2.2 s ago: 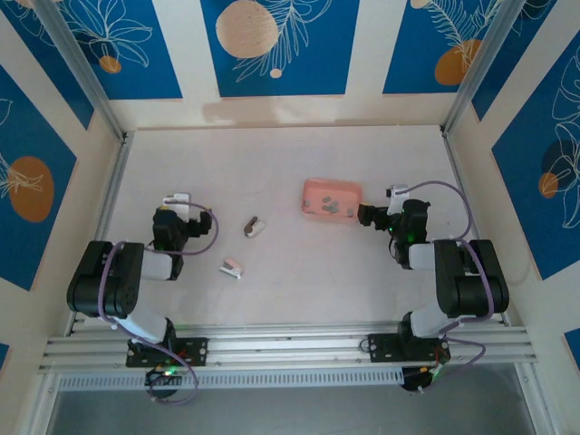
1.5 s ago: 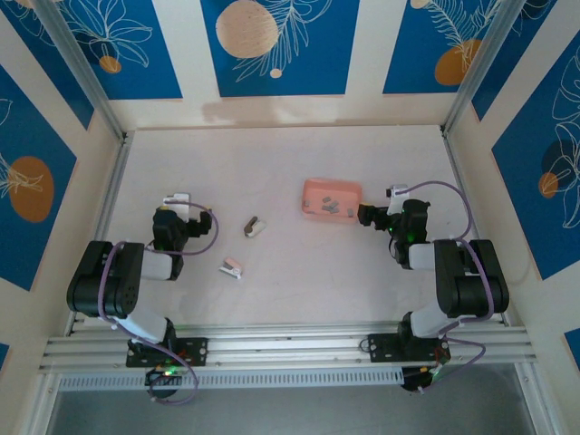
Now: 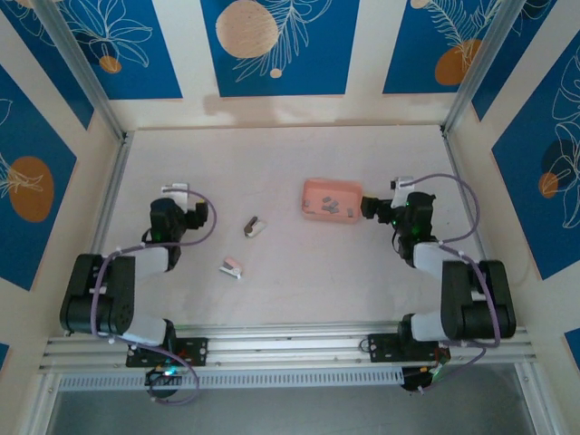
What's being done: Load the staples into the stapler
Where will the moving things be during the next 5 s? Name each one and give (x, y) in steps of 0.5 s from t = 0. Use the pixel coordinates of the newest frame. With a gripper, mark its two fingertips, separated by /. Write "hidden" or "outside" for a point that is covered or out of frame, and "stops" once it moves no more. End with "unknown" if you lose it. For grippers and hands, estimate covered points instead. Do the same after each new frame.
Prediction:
pink and white stapler: (231, 268) (231, 268) (231, 268) (231, 268) (231, 268) (241, 258) (254, 244) (262, 233) stops
robot's left gripper: (174, 200)/(200, 202) (180, 203)/(200, 198) (181, 244)/(198, 235) (187, 250)/(203, 240) (189, 252)/(205, 242) (195, 252)/(208, 243) (224, 238)/(235, 233) (250, 231)/(261, 229) (249, 231)/(259, 227) (251, 228)/(260, 224) (256, 225)/(260, 223)
robot's right gripper: (367, 196)/(396, 195) (322, 179)/(351, 171) (239, 256)/(258, 234) (229, 282)/(243, 262) (231, 276)/(241, 262) (236, 270)/(242, 261) (263, 238)/(269, 233) (259, 241)/(265, 235) stops

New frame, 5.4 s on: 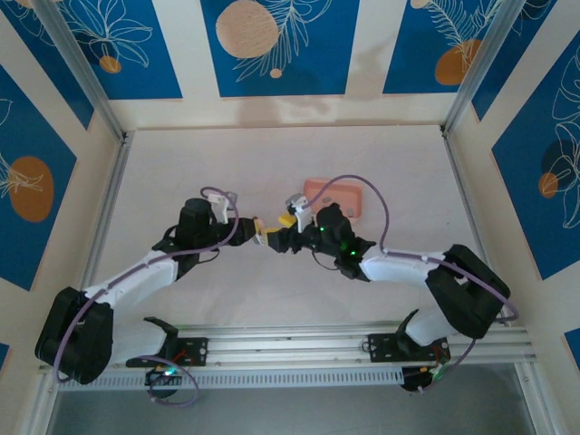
pink and white stapler: (260, 231) (263, 231) (262, 234) (261, 235) (261, 236) (264, 230) (267, 221) (268, 217) (267, 217) (266, 217) (278, 226)
robot's left gripper: (253, 225)/(258, 225) (261, 220)/(264, 226) (263, 228)/(265, 236) (261, 233)/(263, 240) (260, 233)/(262, 241) (259, 225)/(262, 233) (256, 216)/(260, 222) (259, 210)/(263, 216) (258, 209)/(262, 215) (256, 211)/(261, 219) (256, 212)/(267, 226)
robot's right gripper: (266, 230)/(279, 219) (282, 219)/(293, 212) (269, 234)/(279, 230) (264, 233)/(273, 230) (269, 233)/(281, 231) (283, 236)/(295, 238) (284, 211)/(291, 220) (280, 209)/(285, 221) (273, 206)/(277, 216) (276, 206)/(277, 209) (297, 206)/(301, 207)

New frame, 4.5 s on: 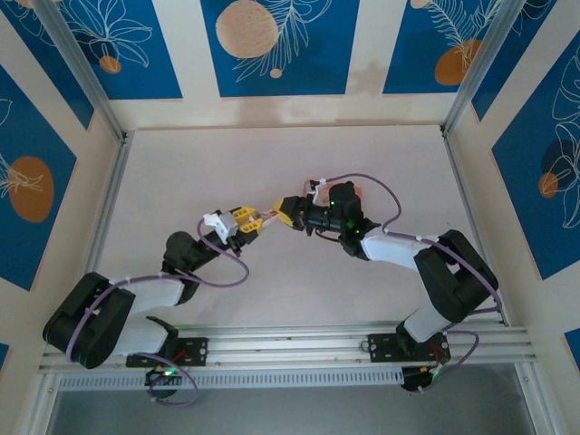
pink and white stapler: (266, 217) (278, 226) (284, 232) (282, 236) (276, 232) (282, 230) (276, 241) (270, 248) stops
robot's left gripper: (256, 211)/(262, 219) (256, 212)/(267, 226) (256, 222)/(267, 234) (266, 232)/(277, 242) (274, 232)/(282, 239) (280, 233)/(283, 236) (273, 246)/(279, 248) (270, 248)/(276, 249) (268, 247)/(280, 249) (270, 247)/(282, 248) (267, 251)/(280, 253)
robot's right gripper: (276, 206)/(277, 209) (297, 206)/(301, 207) (289, 218)/(293, 217) (284, 223)/(288, 223) (278, 220)/(282, 220) (278, 217)/(289, 218) (312, 210)/(326, 212) (309, 217)/(323, 220) (305, 216)/(320, 218) stops

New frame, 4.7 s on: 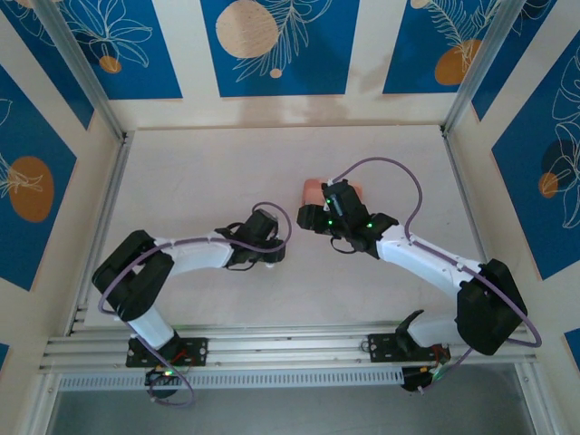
robot's left gripper: (268, 249)/(281, 251) (267, 254)/(280, 255) (269, 257)/(281, 258) (271, 258)/(282, 259) (273, 260)/(284, 261) (270, 256)/(283, 257) (268, 262)/(281, 263) (270, 264)/(282, 265) (271, 262)/(284, 263) (234, 223)/(249, 223) (240, 217)/(256, 219)

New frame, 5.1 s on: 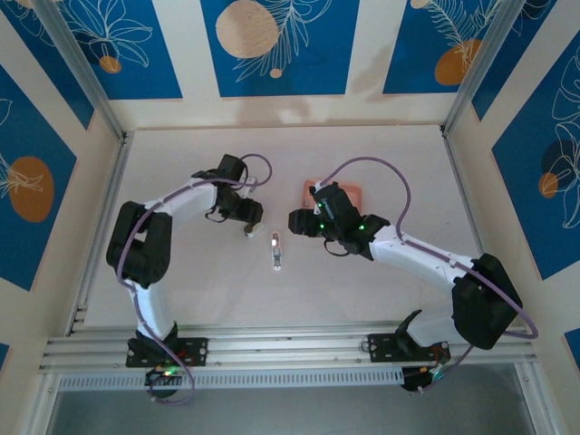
brown and white stapler: (255, 227) (255, 227) (254, 227) (253, 224) (254, 221) (261, 222) (267, 224) (270, 223) (293, 215) (299, 204) (295, 214)
robot's left gripper: (242, 216)/(258, 219) (253, 218)/(269, 223) (255, 224)/(268, 229) (256, 225)/(263, 227) (254, 209)/(262, 209) (259, 215)/(265, 212) (268, 215)/(272, 210) (270, 216)/(274, 210) (254, 214)/(268, 207) (258, 216)/(271, 229) (270, 225)/(275, 245)
robot's right gripper: (292, 219)/(308, 219) (292, 219)/(308, 218) (292, 219)/(308, 218) (292, 218)/(308, 218) (289, 218)/(304, 217) (275, 227)/(289, 225) (269, 232)/(282, 230) (271, 228)/(277, 227) (291, 225)/(296, 224) (301, 212)/(305, 209) (298, 225)/(298, 220)

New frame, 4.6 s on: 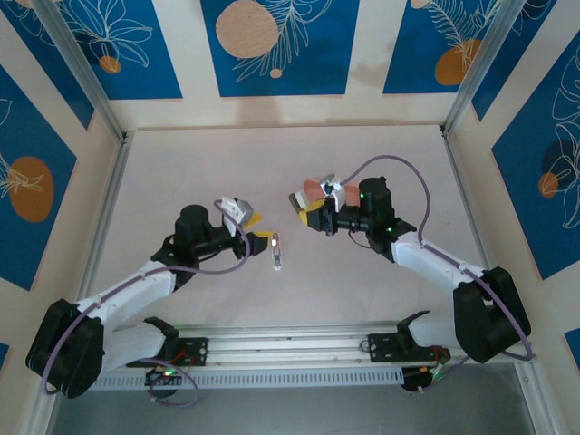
brown and white stapler: (299, 202) (294, 217) (288, 231) (285, 239) (285, 240) (284, 241) (282, 241) (285, 241) (291, 238) (297, 229) (296, 222)
robot's left gripper: (262, 218)/(273, 233) (272, 226)/(276, 245) (279, 227)/(281, 246) (284, 235)/(284, 246) (284, 238)/(284, 246) (280, 240)/(280, 248) (280, 242)/(281, 250) (281, 241)/(282, 248) (282, 239)/(283, 247) (284, 227)/(285, 235) (283, 221)/(285, 228)
robot's right gripper: (301, 213)/(304, 209) (297, 231)/(297, 225) (293, 245)/(292, 238) (291, 247)/(290, 240) (292, 248)/(291, 240) (288, 251)/(287, 232) (280, 249)/(279, 236) (286, 240)/(286, 233) (303, 239)/(304, 233) (316, 241)/(320, 232) (314, 227)/(322, 223)

